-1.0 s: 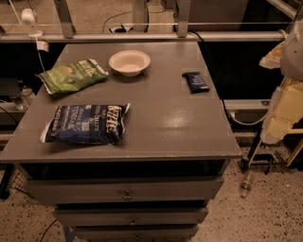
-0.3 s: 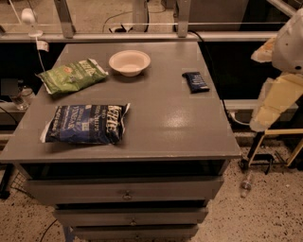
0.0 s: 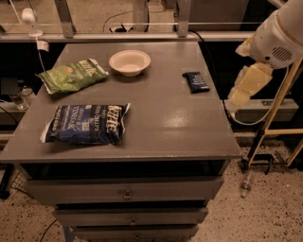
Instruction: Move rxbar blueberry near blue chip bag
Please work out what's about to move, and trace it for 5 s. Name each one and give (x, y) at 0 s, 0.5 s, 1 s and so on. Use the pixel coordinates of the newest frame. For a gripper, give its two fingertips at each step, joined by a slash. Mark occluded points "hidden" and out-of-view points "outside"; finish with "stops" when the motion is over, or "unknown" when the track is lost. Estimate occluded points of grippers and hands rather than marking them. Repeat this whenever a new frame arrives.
robot gripper with yellow fingers: (230, 108)/(238, 51) (215, 97)/(232, 48) (213, 95)/(233, 49) (202, 90)/(227, 53) (194, 87)/(218, 56) (189, 89)/(211, 59) (186, 91)/(205, 61) (184, 91)/(202, 65) (184, 90)/(197, 71) (185, 87)/(192, 80) (186, 83)/(192, 77)

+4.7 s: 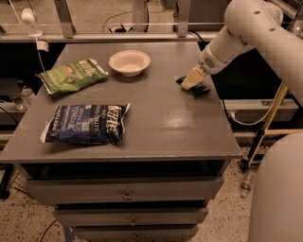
dark blue rxbar blueberry bar: (193, 86) (192, 81) (189, 76) (186, 73) (177, 75) (153, 82) (137, 86) (129, 89) (128, 91) (132, 106) (132, 106)
robot gripper with yellow fingers: (185, 87)/(191, 80) (187, 80)/(193, 75) (186, 74)/(191, 70) (183, 70)/(188, 67) (173, 72)/(178, 69) (149, 80)/(154, 76) (134, 85)/(138, 80) (126, 87)/(129, 82) (125, 88)/(128, 82) (126, 103)/(124, 68) (129, 112)/(126, 56)

